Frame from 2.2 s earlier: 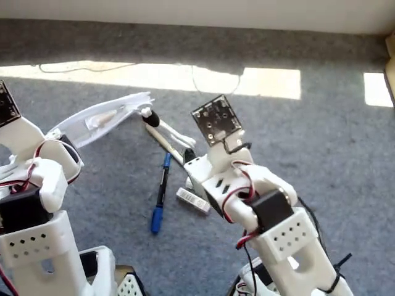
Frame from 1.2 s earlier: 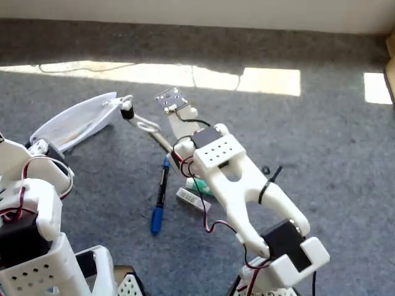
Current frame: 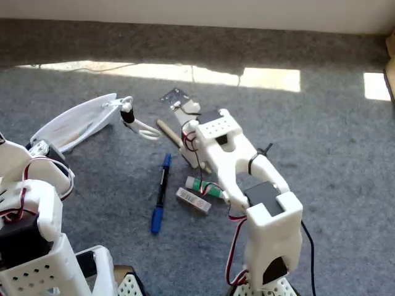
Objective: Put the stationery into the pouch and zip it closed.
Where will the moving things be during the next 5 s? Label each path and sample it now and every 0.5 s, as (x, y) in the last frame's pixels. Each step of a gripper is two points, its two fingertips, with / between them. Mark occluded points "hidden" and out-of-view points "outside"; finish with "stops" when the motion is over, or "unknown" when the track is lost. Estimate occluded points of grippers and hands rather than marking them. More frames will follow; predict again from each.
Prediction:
translucent white zipper pouch: (75, 123) (75, 123) (75, 123) (75, 123) (75, 123) (96, 123) (123, 123) (147, 125) (148, 118) stops
beige pen: (184, 146) (210, 150) (220, 150) (220, 149) (221, 149) (220, 140) (218, 130) (226, 107) (222, 88) (183, 77) (144, 66)
left gripper: (31, 140)/(35, 142) (31, 140)/(35, 142) (31, 140)/(35, 142) (31, 140)/(35, 142) (31, 140)/(35, 142) (51, 134)/(55, 136) (76, 126)/(80, 129) (99, 121)/(103, 125) (100, 108)/(104, 111) stops
right gripper: (189, 160)/(202, 151) (213, 158)/(224, 150) (218, 154)/(227, 147) (214, 149)/(222, 143) (211, 144)/(218, 140) (210, 134)/(217, 131) (211, 123)/(218, 120) (220, 108)/(231, 104) (214, 88)/(226, 86) (175, 76)/(188, 73) (136, 63)/(149, 59)

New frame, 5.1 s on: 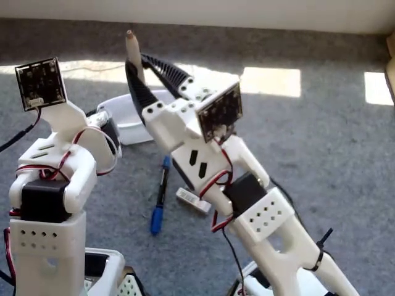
translucent white zipper pouch: (146, 117) (145, 117) (136, 114) (122, 110) (92, 110) (75, 113) (75, 113) (75, 113) (82, 113) (93, 112) (105, 112)
beige pen: (136, 64) (143, 78) hidden hidden hidden hidden hidden hidden hidden hidden hidden
blue and black marker: (161, 194) (161, 194) (161, 194) (161, 194) (161, 194) (161, 194) (163, 194) (169, 196) (174, 189) (178, 177) (182, 165)
left gripper: (98, 109)/(101, 112) (96, 109)/(100, 112) (86, 110)/(90, 113) (69, 111)/(73, 114) (38, 114)/(42, 117) (22, 118)/(26, 121) (22, 119)/(26, 121) (22, 119)/(26, 121) (31, 117)/(35, 120) (46, 114)/(50, 117) (61, 112)/(65, 115)
right gripper: (128, 60)/(141, 56) (135, 73)/(147, 69) (147, 91)/(161, 84) (163, 111)/(181, 101) (167, 140)/(185, 132) (160, 163)/(178, 160) (161, 170)/(176, 167) (166, 171)/(175, 170) (171, 161)/(179, 160) (176, 143)/(185, 142) (181, 124)/(191, 124)

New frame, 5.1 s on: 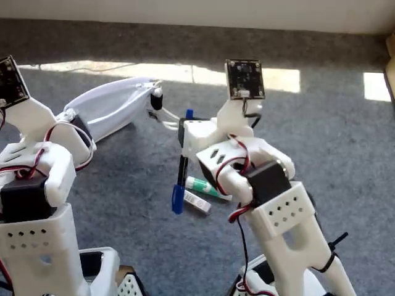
translucent white zipper pouch: (107, 112) (127, 116) (134, 119) (131, 120) (130, 120) (130, 120) (130, 120) (129, 120) (128, 120) (120, 117) (97, 117)
blue and black marker: (183, 162) (186, 159) (181, 134) (165, 101) (140, 72) (141, 76) (144, 90) hidden hidden (137, 126) (128, 126)
left gripper: (64, 111)/(68, 114) (81, 108)/(85, 111) (86, 109)/(89, 112) (83, 110)/(86, 113) (81, 110)/(85, 113) (81, 110)/(85, 113) (81, 110)/(85, 113) (80, 110)/(84, 113) (78, 110)/(82, 113) (67, 112)/(71, 115) (43, 118)/(46, 121)
right gripper: (182, 121)/(193, 120) (185, 112)/(198, 114) (184, 91)/(197, 91) (170, 66)/(185, 63) (143, 39)/(159, 36) (138, 44)/(152, 41) (142, 50)/(156, 44) (147, 62)/(164, 53) (162, 79)/(184, 71) (200, 115)/(223, 109) (202, 162)/(223, 154)

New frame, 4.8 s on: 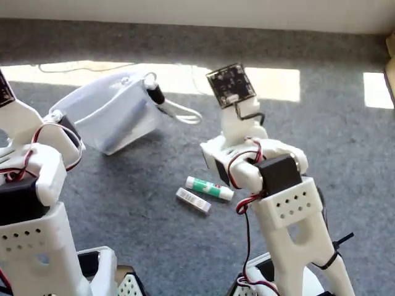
translucent white zipper pouch: (107, 112) (81, 123) (81, 123) (81, 125) (81, 125) (88, 124) (109, 125) (133, 126) (144, 125) (139, 124) (139, 124)
green and white glue stick: (210, 188) (210, 188) hidden hidden hidden (218, 184) hidden hidden hidden hidden hidden
left gripper: (50, 113)/(54, 117) (31, 126)/(35, 129) (31, 126)/(35, 129) (31, 129)/(35, 132) (31, 129)/(35, 132) (39, 127)/(42, 130) (60, 123)/(64, 126) (85, 119)/(88, 122) (96, 115)/(99, 118) (90, 114)/(94, 117) (90, 115)/(93, 118)
right gripper: (207, 147)/(230, 141) (194, 185)/(212, 175) (195, 197)/(210, 183) (200, 194)/(213, 181) (204, 193)/(210, 182) (210, 188)/(216, 178) (217, 175)/(225, 166) (225, 160)/(235, 152) (229, 149)/(241, 142) (219, 141)/(232, 134) (192, 126)/(209, 117)

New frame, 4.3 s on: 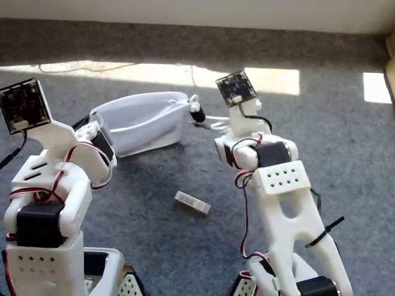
translucent white zipper pouch: (139, 124) (139, 124) (139, 124) (139, 125) (139, 125) (139, 125) (139, 125) (137, 124) (135, 124) (135, 124) (129, 122)
green and white glue stick: hidden hidden hidden (175, 112) (160, 105) (146, 98) (135, 94) (132, 98) (138, 117) (140, 129) (139, 130)
left gripper: (90, 114)/(94, 117) (90, 115)/(94, 118) (90, 115)/(93, 118) (90, 115)/(93, 118) (90, 115)/(93, 118) (90, 115)/(93, 118) (90, 115)/(93, 118) (86, 116)/(90, 119) (84, 116)/(88, 119) (84, 116)/(88, 119) (75, 117)/(79, 120)
right gripper: (230, 147)/(241, 141) (203, 132)/(218, 124) (176, 117)/(195, 107) (155, 105)/(176, 94) (142, 98)/(162, 87) (129, 92)/(148, 80) (118, 88)/(137, 76) (116, 91)/(135, 81) (127, 94)/(146, 81) (152, 83)/(174, 69) (169, 103)/(190, 88)

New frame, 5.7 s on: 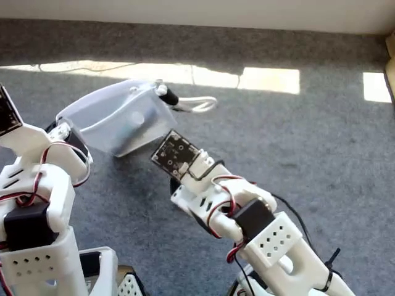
translucent white zipper pouch: (117, 117) (117, 117) (116, 116) (115, 116) (115, 116) (115, 116) (115, 116) (115, 116) (120, 118) (124, 120) (128, 123)
left gripper: (56, 120)/(60, 123) (55, 120)/(59, 124) (54, 121)/(57, 124) (52, 121)/(56, 124) (52, 121)/(56, 124) (52, 121)/(56, 124) (52, 121)/(56, 124) (52, 121)/(56, 124) (60, 120)/(63, 123) (67, 119)/(71, 122) (74, 118)/(78, 121)
right gripper: (173, 178)/(187, 164) (176, 188)/(189, 173) (179, 198)/(192, 183) (181, 207)/(194, 192) (185, 208)/(196, 194) (188, 208)/(196, 196) (190, 207)/(196, 198) (191, 207)/(196, 197) (171, 178)/(180, 168) (152, 150)/(165, 139) (133, 122)/(149, 110)

